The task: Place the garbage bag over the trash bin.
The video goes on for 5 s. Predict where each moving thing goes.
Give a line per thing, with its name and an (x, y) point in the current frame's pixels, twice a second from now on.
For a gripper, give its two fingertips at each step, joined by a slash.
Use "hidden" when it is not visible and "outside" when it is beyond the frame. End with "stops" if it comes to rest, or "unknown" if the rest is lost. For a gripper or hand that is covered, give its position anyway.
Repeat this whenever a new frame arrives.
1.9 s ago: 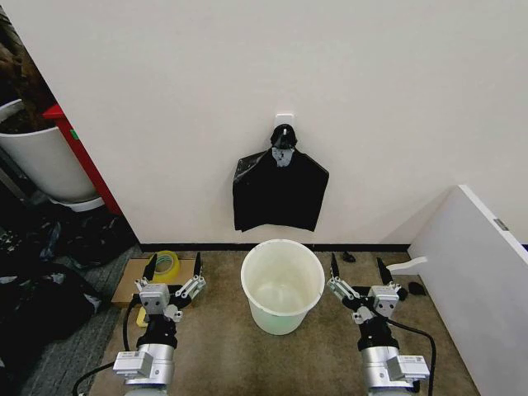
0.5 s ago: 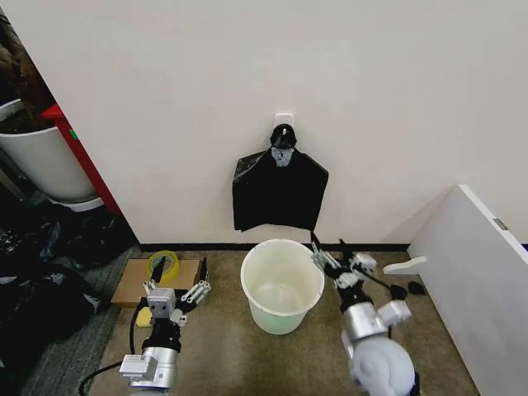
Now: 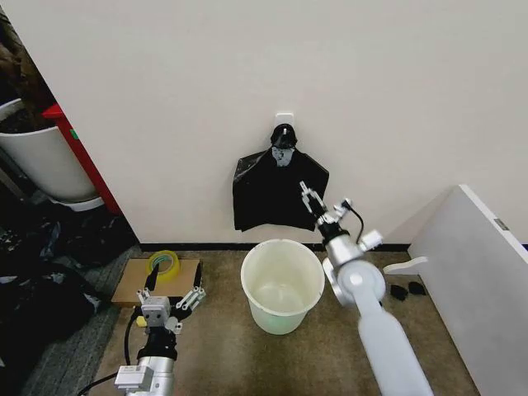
black garbage bag: (280, 188) (280, 188) (280, 188) (280, 188) (282, 186) (286, 189) (286, 200) (284, 211) (285, 217) (282, 218) (279, 218)
robot's right gripper: (307, 188)/(298, 176) (290, 167)/(281, 155) (286, 160)/(281, 155) (282, 158)/(282, 158) (285, 193)/(285, 193) (292, 235)/(292, 235) (287, 273)/(287, 273) (280, 303)/(280, 303) (276, 316)/(276, 316) (272, 326)/(272, 327) (271, 326)/(271, 326)

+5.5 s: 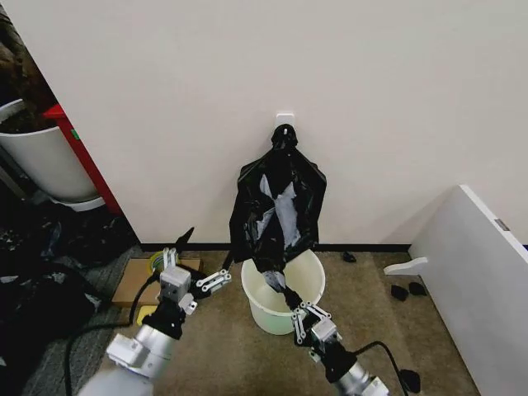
black garbage bag: (276, 219) (276, 219) (276, 218) (277, 217) (278, 216) (279, 218) (279, 224) (280, 224) (280, 224) (280, 226) (282, 231)
robot's left gripper: (196, 231)/(234, 247) (233, 200)/(264, 225) (243, 207)/(262, 226) (248, 218)/(254, 224) (243, 209)/(244, 209) (245, 208)/(245, 208) (252, 211)/(252, 211) (257, 210)/(257, 210) (252, 213)/(253, 213) (253, 213)/(253, 213) (249, 228)/(250, 228)
robot's right gripper: (282, 287)/(282, 287) (282, 281)/(281, 281) (284, 276)/(284, 276) (285, 274)/(285, 274) (288, 273)/(288, 273) (321, 252)/(301, 258) (323, 229)/(285, 251) (305, 228)/(274, 251) (288, 232)/(277, 241) (290, 231)/(290, 231) (301, 231)/(300, 231)

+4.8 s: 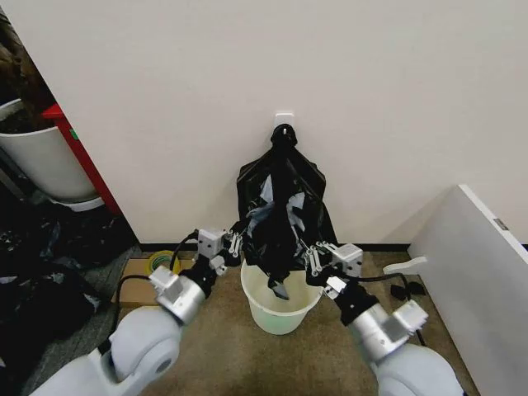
black garbage bag: (281, 228) (283, 246) (281, 257) (282, 263) (286, 271) (282, 282) (280, 288) stops
robot's left gripper: (250, 217)/(250, 217) (246, 240)/(246, 240) (246, 244)/(246, 244) (249, 257)/(249, 257) (243, 267)/(243, 267) (229, 285)/(229, 285) (228, 292)/(228, 292) (229, 293)/(229, 293) (218, 291)/(231, 291) (210, 294)/(240, 296) (210, 286)/(244, 290)
robot's right gripper: (294, 228)/(294, 228) (302, 258)/(302, 258) (304, 260)/(304, 260) (309, 274)/(309, 274) (328, 288)/(328, 288) (327, 305)/(327, 305) (325, 313)/(325, 313) (321, 310)/(321, 310) (331, 307)/(318, 307) (348, 315)/(315, 316) (344, 271)/(313, 275)

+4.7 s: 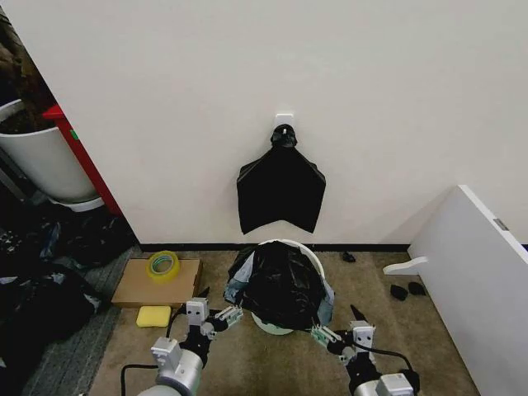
white plastic trash bin: (282, 285) (282, 285) (282, 285) (282, 285) (282, 285) (283, 283) (290, 283) (294, 285) (291, 288) (289, 291) (287, 291)
robot's left gripper: (209, 290)/(241, 291) (210, 286)/(245, 290) (196, 288)/(234, 292) (167, 283)/(208, 283) (162, 279)/(202, 275) (164, 277)/(203, 272) (167, 276)/(206, 271) (176, 275)/(214, 272) (179, 276)/(217, 274) (179, 278)/(218, 276) (184, 278)/(223, 276)
robot's right gripper: (348, 303)/(313, 305) (352, 249)/(325, 253) (345, 241)/(327, 247) (310, 240)/(293, 248) (299, 246)/(292, 250) (298, 250)/(298, 250) (311, 246)/(310, 246) (331, 256)/(330, 256) (325, 271)/(324, 271) (322, 279)/(321, 278) (331, 278)/(323, 275)

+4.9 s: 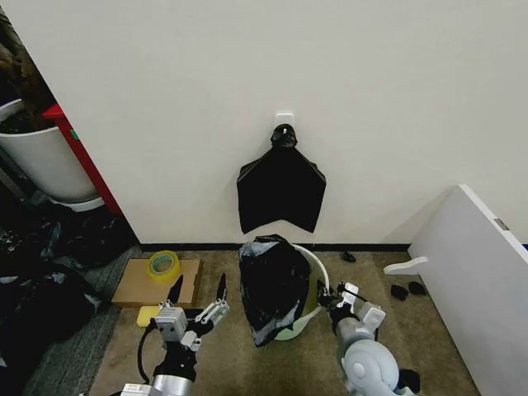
black garbage bag: (272, 286) (272, 286) (272, 286) (274, 287) (279, 287) (281, 287) (281, 288) (281, 288) (281, 288) (283, 287) (274, 281)
white plastic trash bin: (287, 291) (287, 291) (287, 291) (287, 291) (288, 291) (288, 291) (288, 291) (288, 291) (288, 292) (289, 294) (274, 278)
robot's left gripper: (184, 278)/(222, 276) (190, 281)/(228, 280) (196, 286)/(234, 286) (198, 288)/(235, 288) (213, 285)/(247, 289) (222, 281)/(253, 285) (236, 290)/(265, 290) (246, 292)/(271, 288) (248, 293)/(262, 291) (250, 291)/(251, 291) (238, 278)/(238, 278)
robot's right gripper: (323, 282)/(319, 280) (359, 257)/(338, 250) (320, 276)/(294, 278) (313, 276)/(304, 277) (319, 271)/(319, 271) (325, 273)/(325, 273) stops

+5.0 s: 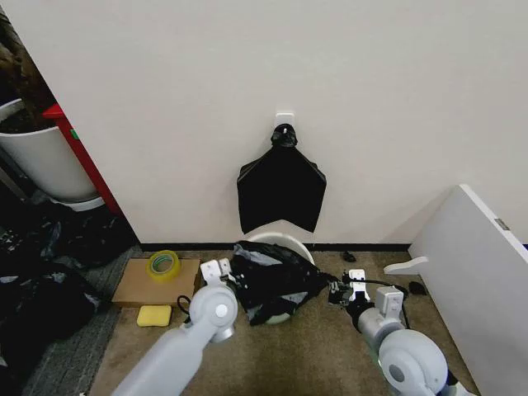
white plastic trash bin: (274, 278) (270, 272) (266, 270) (264, 276) (265, 281) (275, 276) (282, 272) (282, 271) (282, 271) (278, 280) (277, 279)
robot's left gripper: (238, 278)/(238, 278) (229, 270)/(229, 270) (227, 278)/(227, 278) (224, 278)/(224, 278) (223, 284)/(223, 284) (231, 270)/(231, 269) (237, 267)/(237, 267) stops
robot's right gripper: (325, 274)/(324, 274) (333, 271)/(333, 271) (331, 270)/(331, 270) (337, 262)/(326, 264) (324, 257)/(295, 280) (299, 258)/(276, 289) (287, 255)/(269, 282) (286, 252)/(276, 265) (282, 257)/(282, 257) (296, 225)/(296, 225) (315, 227)/(315, 227)

